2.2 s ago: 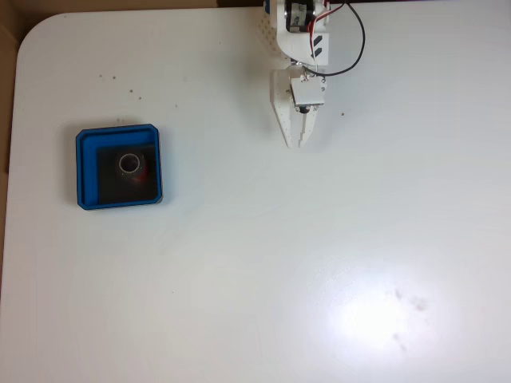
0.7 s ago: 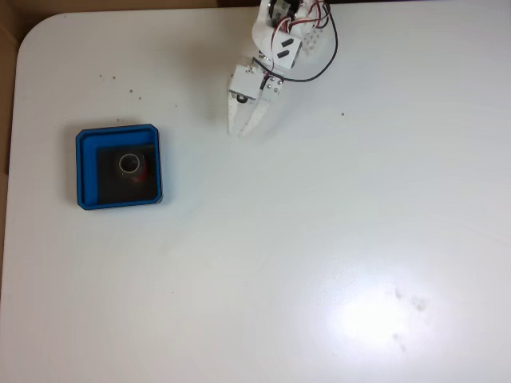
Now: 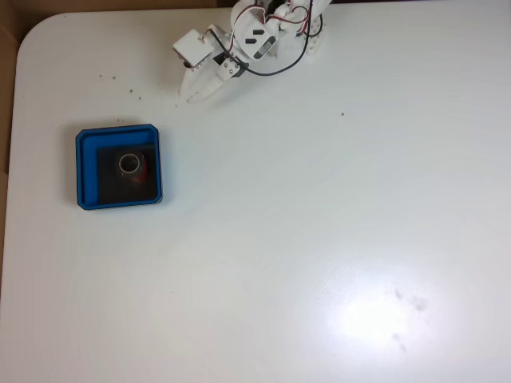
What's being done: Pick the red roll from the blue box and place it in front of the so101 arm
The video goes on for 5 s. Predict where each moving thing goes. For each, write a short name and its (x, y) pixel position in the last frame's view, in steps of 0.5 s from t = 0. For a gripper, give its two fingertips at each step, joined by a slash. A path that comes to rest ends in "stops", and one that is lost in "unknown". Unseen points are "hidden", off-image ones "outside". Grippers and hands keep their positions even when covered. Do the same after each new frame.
white robot gripper: (180, 97)/(188, 102) (177, 95)/(185, 101) (138, 115)/(146, 122) (115, 141)/(123, 148) (112, 154)/(120, 161) (117, 152)/(125, 158) (119, 153)/(133, 164) (121, 154)/(135, 166) (121, 154)/(134, 166) (121, 152)/(133, 164) (119, 150)/(129, 160)

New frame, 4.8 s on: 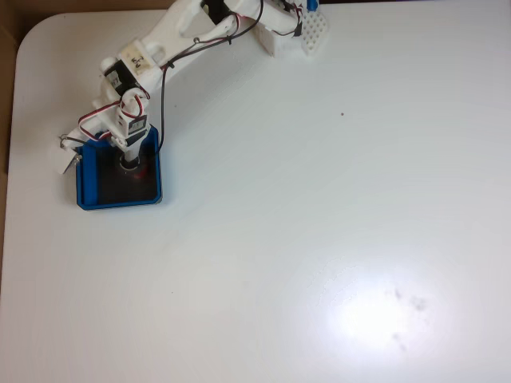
red tape roll: (132, 164) (132, 164) (135, 163) (138, 163) (141, 163) (138, 160) (132, 160) (108, 148) (170, 160) (223, 164) (263, 155)
white robot gripper: (120, 150)/(131, 161) (118, 149)/(127, 158) (122, 151)/(131, 159) (126, 152)/(135, 161) (129, 153)/(139, 162) (127, 151)/(136, 160) (121, 150)/(129, 158) (97, 136)/(106, 145) (156, 152)/(168, 159) (209, 160)/(222, 165) (250, 153)/(262, 156)

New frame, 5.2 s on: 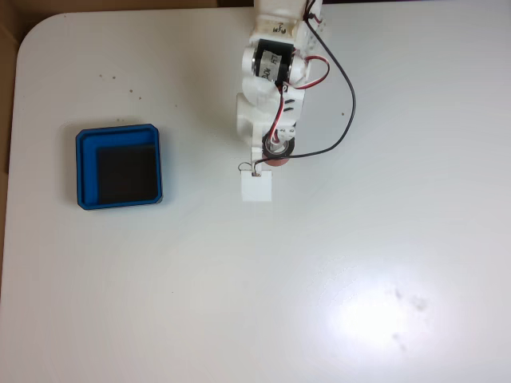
red tape roll: (278, 149) (288, 158) stops
white robot gripper: (264, 148)/(276, 149) (273, 157)/(286, 158) (274, 158)/(287, 159) (275, 156)/(288, 157) (275, 155)/(288, 156) (274, 156)/(288, 157) (270, 160)/(285, 160) (269, 154)/(283, 153) (289, 140)/(303, 139) (299, 140)/(312, 139) (301, 150)/(315, 148)

